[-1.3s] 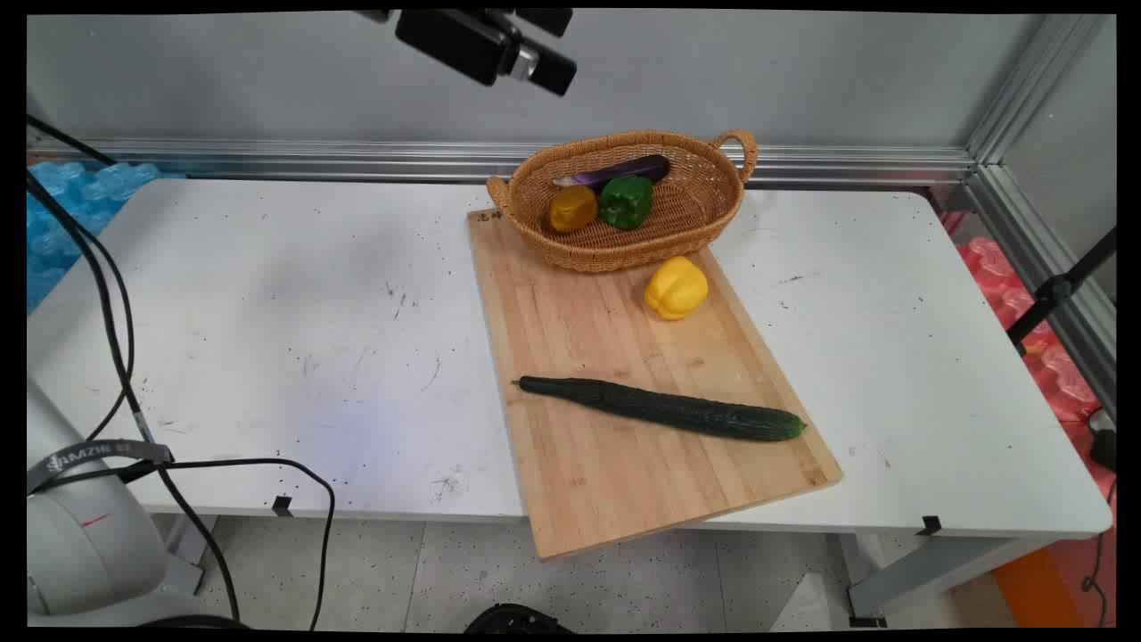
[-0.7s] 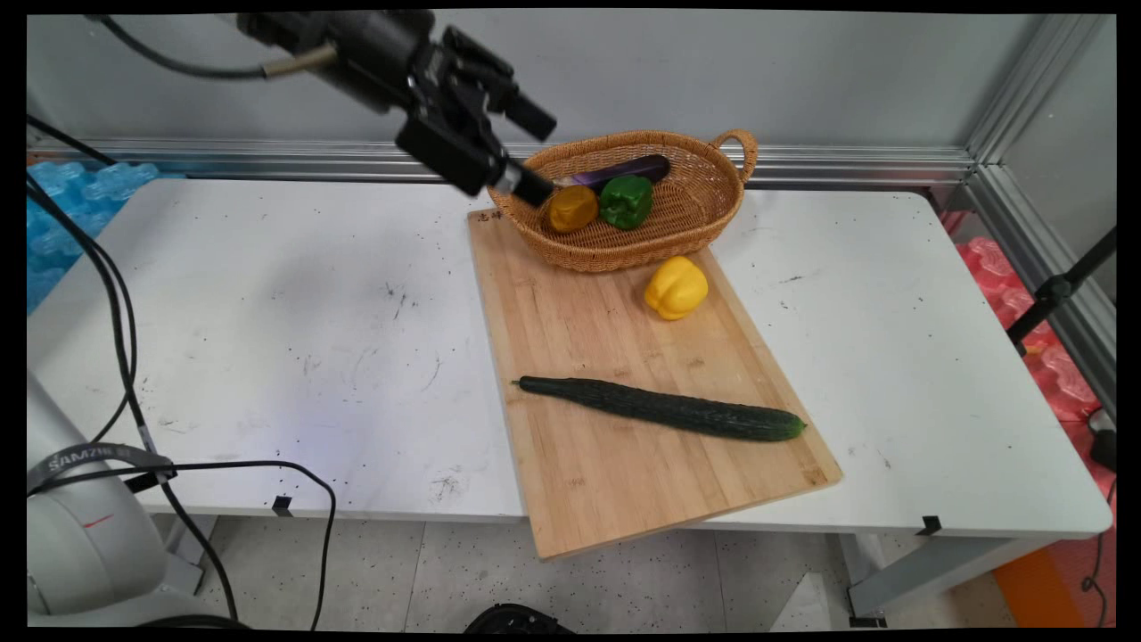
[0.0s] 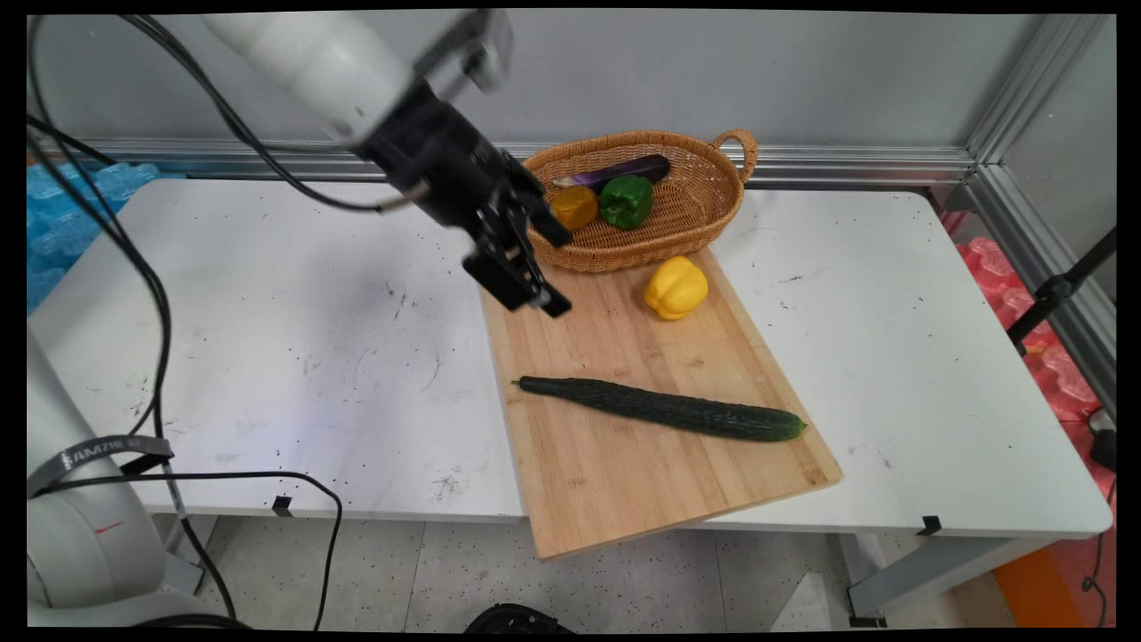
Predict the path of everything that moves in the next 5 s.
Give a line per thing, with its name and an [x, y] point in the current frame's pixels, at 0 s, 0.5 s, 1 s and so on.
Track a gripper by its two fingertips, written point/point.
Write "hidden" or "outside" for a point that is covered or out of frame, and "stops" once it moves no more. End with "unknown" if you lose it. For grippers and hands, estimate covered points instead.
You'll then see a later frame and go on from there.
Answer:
long green cucumber: [667, 410] [667, 410] [668, 409] [670, 407] [672, 405] [662, 358] [650, 305] [636, 248] [616, 175] [611, 162] [611, 165]
robot gripper: [567, 310]/[567, 243] [589, 365]/[592, 299] [611, 386]/[615, 332] [632, 399]/[638, 358] [653, 412]/[660, 385] [646, 369]/[653, 344] [635, 318]/[642, 293] [624, 262]/[629, 237] [615, 191]/[610, 165] [620, 174]/[608, 150] [627, 173]/[609, 153]

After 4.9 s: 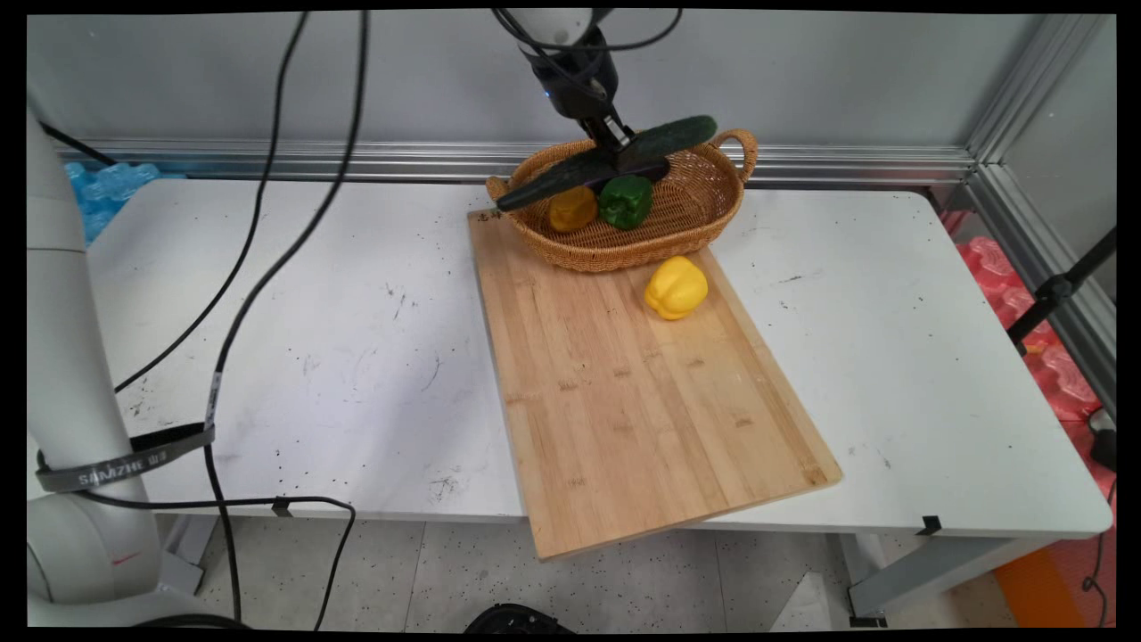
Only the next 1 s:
long green cucumber: [610, 159] [613, 181] [618, 202]
robot gripper: [626, 168]/[608, 146] [629, 188]/[612, 171] [634, 209]/[615, 192]

